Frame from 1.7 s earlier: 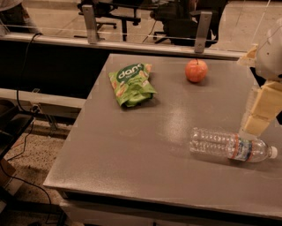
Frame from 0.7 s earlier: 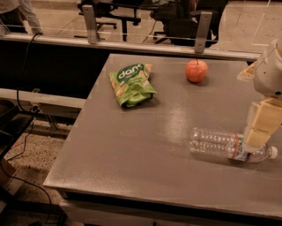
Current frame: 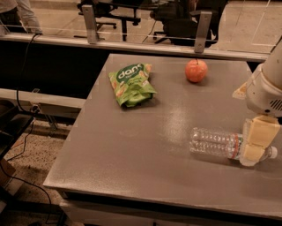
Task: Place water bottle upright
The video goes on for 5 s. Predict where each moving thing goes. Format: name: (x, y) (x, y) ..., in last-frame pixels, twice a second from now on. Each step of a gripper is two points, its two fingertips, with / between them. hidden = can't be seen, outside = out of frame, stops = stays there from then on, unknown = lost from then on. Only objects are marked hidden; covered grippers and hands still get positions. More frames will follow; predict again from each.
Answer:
clear plastic water bottle: (232, 145) (232, 145) (232, 145) (232, 143) (230, 136) (229, 130) (225, 112) (219, 94) (214, 87) (211, 79) (210, 75)
robot gripper with yellow fingers: (248, 164)/(234, 95) (248, 168)/(233, 104) (249, 172)/(232, 113) (247, 170)/(231, 118) (243, 155)/(230, 117) (239, 141)/(229, 116) (235, 120)/(223, 100) (231, 101)/(215, 82) (226, 90)/(208, 73) (210, 71)/(217, 75) (204, 64)/(218, 72)

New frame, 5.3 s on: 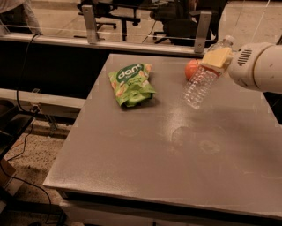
clear plastic water bottle: (209, 72) (209, 70) (210, 68) (210, 67) (211, 68) (212, 71) (212, 75) (209, 82) (207, 89) (205, 93) (205, 93)
robot gripper with yellow fingers: (203, 63)/(215, 68) (203, 61)/(215, 65) (202, 60)/(215, 63) (203, 60)/(215, 62) (204, 63)/(216, 62) (204, 67)/(218, 63) (203, 75)/(219, 66) (200, 83)/(218, 72) (199, 90)/(216, 80) (197, 94)/(214, 83) (195, 95)/(215, 83)

